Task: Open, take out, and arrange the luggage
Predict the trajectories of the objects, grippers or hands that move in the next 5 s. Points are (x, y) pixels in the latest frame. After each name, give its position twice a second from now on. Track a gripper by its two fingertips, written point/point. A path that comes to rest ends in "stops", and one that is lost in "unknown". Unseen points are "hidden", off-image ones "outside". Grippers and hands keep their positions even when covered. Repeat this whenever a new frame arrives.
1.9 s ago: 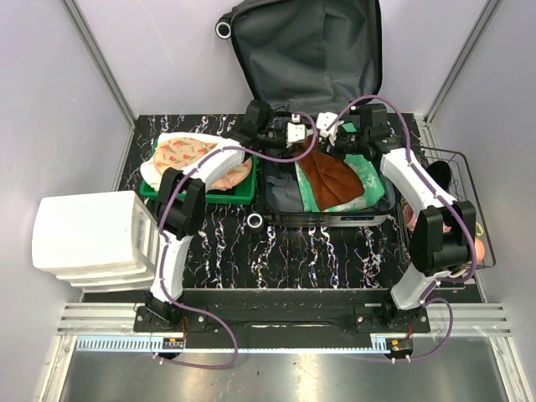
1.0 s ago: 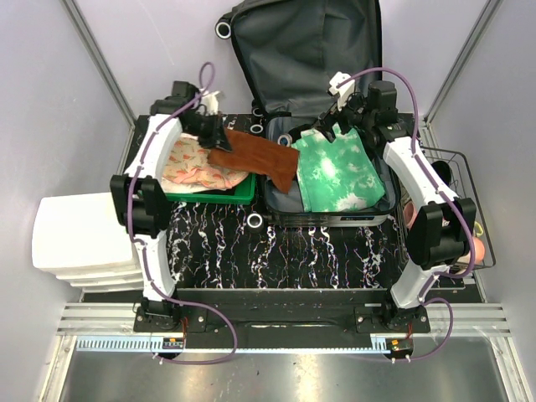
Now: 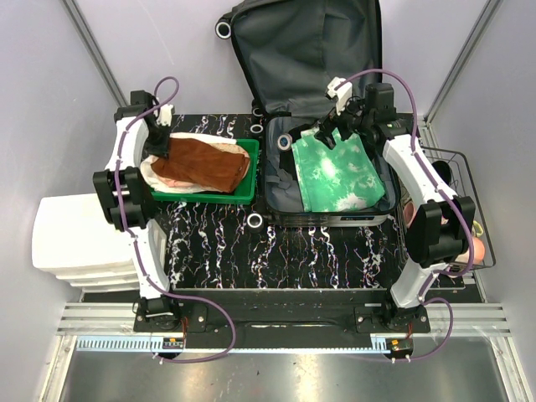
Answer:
green tie-dye cloth: (338, 171) (338, 171) (335, 170) (329, 171) (316, 180) (318, 184) (317, 185) (316, 186) (315, 187) (318, 188) (320, 188)
robot's left gripper: (166, 158)/(167, 158) (153, 138)/(179, 142) (174, 115)/(198, 124) (208, 121)/(226, 136) (252, 136)/(257, 163) (300, 153)/(296, 180) (296, 188)/(296, 189) (295, 191)/(295, 192) (295, 189)/(295, 190) (293, 163)/(292, 192) (298, 175)/(298, 179)
robot's right gripper: (316, 136)/(333, 117) (338, 147)/(357, 136) (339, 157)/(350, 152) (335, 153)/(335, 153) (314, 174)/(314, 174) (314, 174)/(314, 174) (318, 187)/(323, 159) (330, 193)/(337, 165) (312, 203)/(313, 175) (309, 187)/(309, 186) (313, 180)/(313, 180)

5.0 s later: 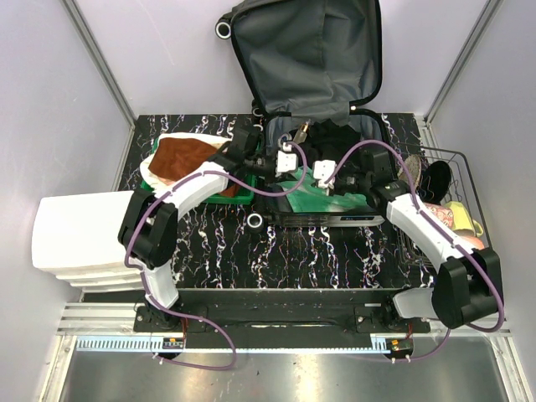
green tie-dye cloth: (320, 188) (297, 162) (237, 142) (205, 155) (193, 160) stops
plain black garment: (322, 161) (322, 161) (322, 161) (322, 161) (322, 161) (322, 161) (323, 160) (321, 159) (319, 160) (319, 158) (302, 144)
robot's left gripper: (298, 175)/(298, 178) (287, 149)/(288, 151) (222, 138)/(224, 138) (178, 153)/(180, 153) (152, 151)/(176, 153) (165, 118)/(189, 129) (198, 131)/(217, 145) (270, 131)/(279, 152) (312, 144)/(316, 167) (321, 146)/(323, 153) (303, 129)/(303, 130)
robot's right gripper: (313, 180)/(313, 179) (318, 143)/(335, 116) (324, 139)/(344, 115) (323, 145)/(343, 121) (317, 164)/(332, 142) (310, 180)/(321, 159) (330, 145)/(330, 145) (329, 138)/(329, 138) (328, 137)/(328, 137) (326, 137)/(326, 137) (321, 135)/(333, 115)

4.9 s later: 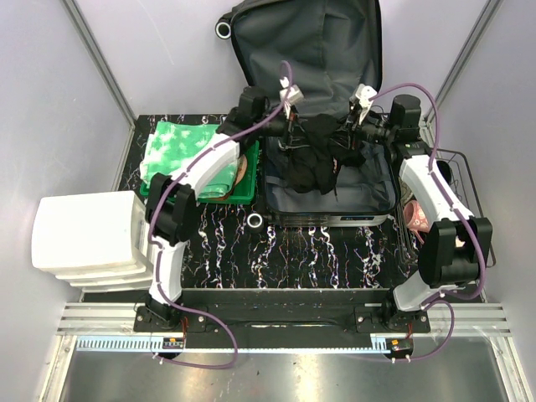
plain black garment: (314, 154) (268, 115) (193, 147) (188, 149) stops
black floral-print shirt: (327, 152) (327, 152) (327, 152) (327, 152) (327, 152) (326, 153) (325, 154) (331, 154) (336, 157) (337, 162) (330, 154)
robot's left gripper: (313, 140)/(314, 141) (258, 103)/(259, 103) (178, 141)/(179, 140) (146, 141)/(167, 138) (138, 93)/(167, 102) (169, 120)/(193, 131) (173, 118)/(197, 126) (228, 131)/(242, 149) (288, 145)/(292, 171) (307, 152)/(312, 171) (307, 147)/(307, 147)
robot's right gripper: (325, 133)/(328, 127) (325, 128)/(342, 107) (325, 129)/(343, 108) (325, 131)/(341, 112) (331, 135)/(345, 122) (311, 180)/(315, 168) (318, 183)/(322, 172) (328, 157)/(328, 157) (336, 161)/(336, 161) (340, 159)/(340, 159) (365, 144)/(365, 144)

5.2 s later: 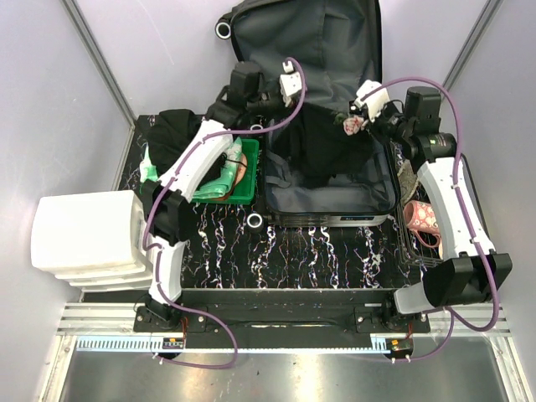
black floral-print shirt: (323, 142) (322, 139) (319, 151) (311, 166) (307, 181) (304, 183) (302, 182) (285, 163) (251, 140) (217, 129) (185, 125)
robot's left gripper: (304, 108)/(304, 108) (296, 111)/(296, 111) (294, 113)/(294, 113) (287, 144)/(287, 144) (270, 159)/(278, 152) (265, 171)/(283, 159) (282, 166)/(282, 166) (272, 123)/(272, 123) (216, 64)/(216, 64) (189, 26)/(189, 26) (125, 53)/(125, 53)
robot's right gripper: (369, 122)/(369, 122) (369, 107)/(369, 107) (358, 122)/(358, 122) (312, 148)/(312, 148) (285, 171)/(285, 171) (284, 181)/(284, 181) (284, 180)/(284, 180) (324, 141)/(343, 130) (323, 143)/(341, 133) (320, 143)/(337, 133) (320, 141)/(337, 131)

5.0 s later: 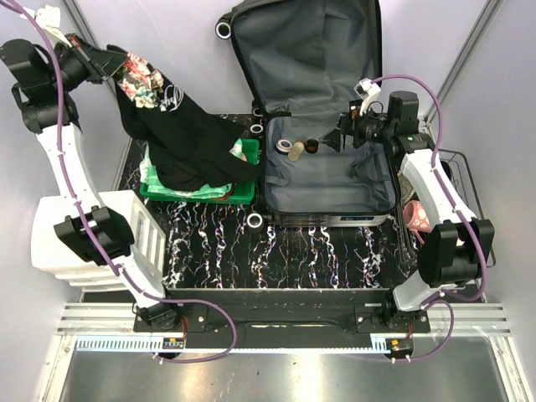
brown towel: (200, 166) (200, 166) (200, 166) (200, 166) (200, 166) (200, 166) (200, 166) (200, 166) hidden (198, 165) (179, 150)
green tie-dye cloth: (192, 162) (192, 162) (192, 162) (192, 162) (192, 162) (192, 162) (192, 162) (192, 162) (191, 162) (188, 162) (169, 148)
plain black garment: (185, 150) (185, 150) (185, 150) (185, 150) (185, 150) (185, 150) (185, 150) (185, 150) (184, 150) (182, 149) (161, 136)
black floral-print shirt: (184, 126) (179, 138) (195, 152) (195, 152) (193, 151) (193, 151) (193, 151) (193, 151) (192, 150) (188, 149) (165, 134)
green plastic tray: (200, 172) (200, 172) (200, 172) (200, 172) (200, 172) (200, 172) (200, 172) (200, 172) (199, 171) (197, 171) (177, 156)
robot's left gripper: (124, 54)/(124, 54) (122, 87)/(122, 87) (196, 130)/(202, 133) (185, 122)/(206, 134) (140, 116)/(167, 126) (111, 181)/(139, 186) (112, 198)/(137, 203) (211, 194)/(215, 209) (244, 192)/(243, 202) (234, 198)/(234, 199) (212, 181)/(212, 182)
robot's right gripper: (320, 141)/(337, 131) (320, 142)/(336, 132) (319, 142)/(335, 133) (319, 146)/(334, 136) (317, 145)/(332, 136) (317, 159)/(334, 149) (322, 166)/(340, 156) (321, 170)/(339, 159) (323, 174)/(342, 163) stops

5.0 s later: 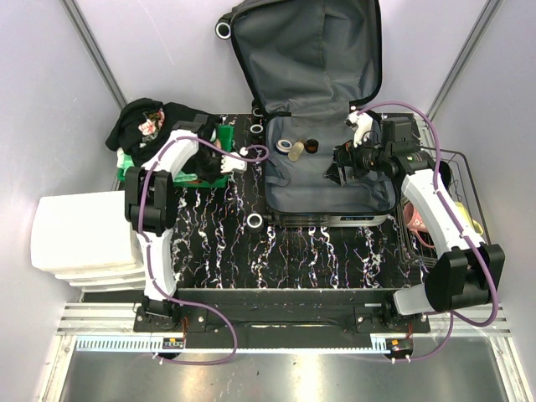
brown towel: (178, 150) (169, 137) (170, 128) (169, 124) (169, 124) (169, 124) (169, 124) (169, 124) (169, 124) hidden hidden
green tie-dye cloth: (169, 147) (161, 134) (164, 124) stops
plain black garment: (161, 136) (153, 125) (157, 114) (158, 111) (158, 111) (158, 111) (158, 111) (158, 111) (158, 111) hidden hidden
black floral-print shirt: (165, 134) (157, 123) (161, 113) stops
green plastic tray: (177, 156) (168, 144) (171, 135) stops
white plastic drawer unit: (100, 240) (100, 240) (100, 240) (100, 240) (100, 240) (100, 240) (100, 240) (112, 229) (149, 197) (174, 172) (180, 166)
robot's left gripper: (212, 181)/(212, 182) (205, 167)/(204, 168) (208, 142)/(204, 156) (207, 98)/(211, 128) (118, 132)/(153, 143) (80, 204)/(113, 200) (64, 221)/(87, 219) (94, 227)/(96, 227) (135, 193)/(136, 193) (160, 152)/(161, 152) (153, 142)/(175, 140)
robot's right gripper: (325, 175)/(344, 163) (325, 177)/(344, 165) (325, 177)/(344, 166) (324, 178)/(342, 166) (320, 174)/(335, 160) (315, 173)/(329, 161) (315, 167)/(329, 156) (314, 167)/(328, 156) (315, 164)/(330, 155) (317, 162)/(334, 153) (319, 158)/(337, 149)

